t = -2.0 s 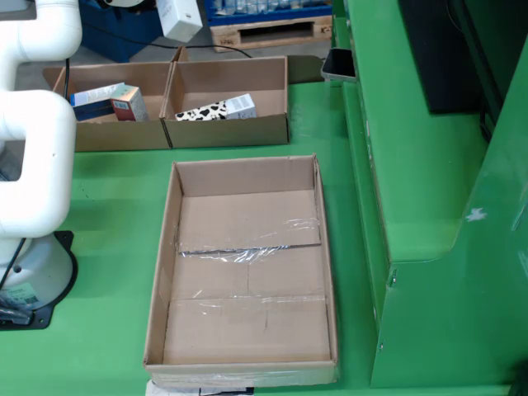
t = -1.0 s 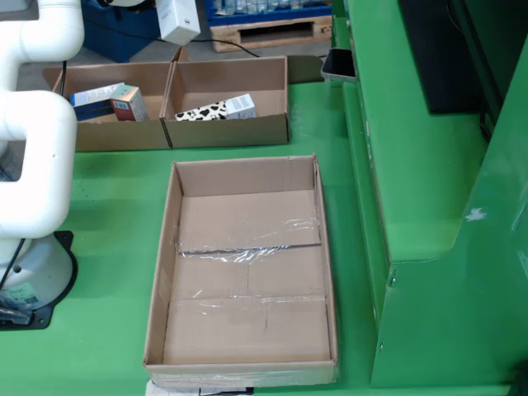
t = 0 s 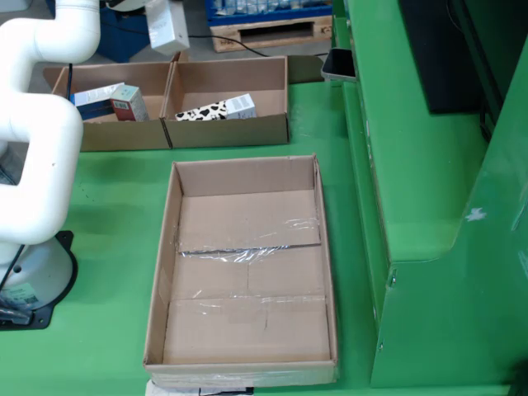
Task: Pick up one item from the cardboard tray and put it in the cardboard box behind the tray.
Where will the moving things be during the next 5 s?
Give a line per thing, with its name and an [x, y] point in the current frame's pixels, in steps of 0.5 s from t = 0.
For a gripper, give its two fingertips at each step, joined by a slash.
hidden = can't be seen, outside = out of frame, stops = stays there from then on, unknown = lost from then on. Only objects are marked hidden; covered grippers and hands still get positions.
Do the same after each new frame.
white carton: [167, 26] [149, 29] [132, 32] [118, 35] [111, 37] [104, 37] [100, 35] [96, 38] [93, 46] [92, 50] [92, 50]
robot's right gripper: [155, 8]/outside [133, 10]/[155, 1] [112, 10]/[134, 2] [95, 13]/[118, 5] [83, 18]/[106, 10] [80, 19]/[103, 11] [69, 9]/outside [74, 25]/[96, 16] [80, 52]/[102, 45] stops

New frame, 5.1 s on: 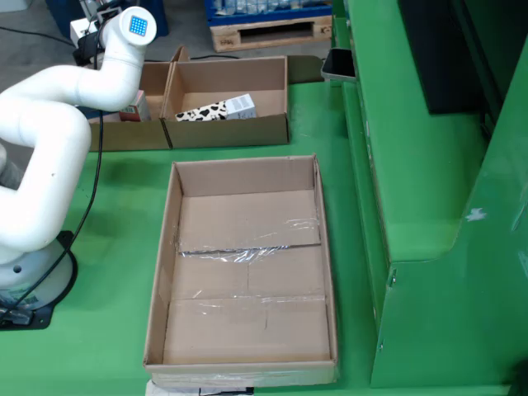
white carton: [92, 50] [92, 50] [92, 50] [92, 50] [92, 50] [92, 50] [92, 50] [93, 51] [94, 66] [99, 111] [98, 111]
robot's right gripper: [80, 55]/[102, 48] [80, 55]/[102, 48] [80, 55]/[102, 48] [80, 55]/[102, 48] [80, 55]/[102, 48] [80, 55]/[102, 48] [80, 55]/[102, 48] [77, 56]/[105, 47] [70, 58]/[115, 43] [67, 59]/[122, 42] [67, 59]/[122, 42]

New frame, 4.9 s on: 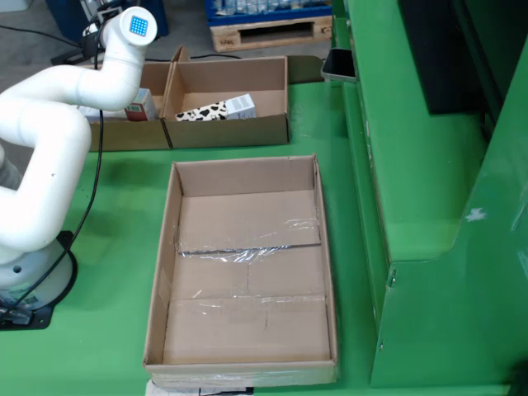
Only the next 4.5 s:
robot's right gripper: [67, 59]/[122, 42] [67, 59]/[122, 42] [67, 59]/[122, 42] [67, 59]/[122, 42] [67, 59]/[121, 41] [69, 58]/[123, 40] [70, 50]/[123, 30] [79, 57]/[134, 41] [83, 32]/[138, 8] [85, 22]/outside

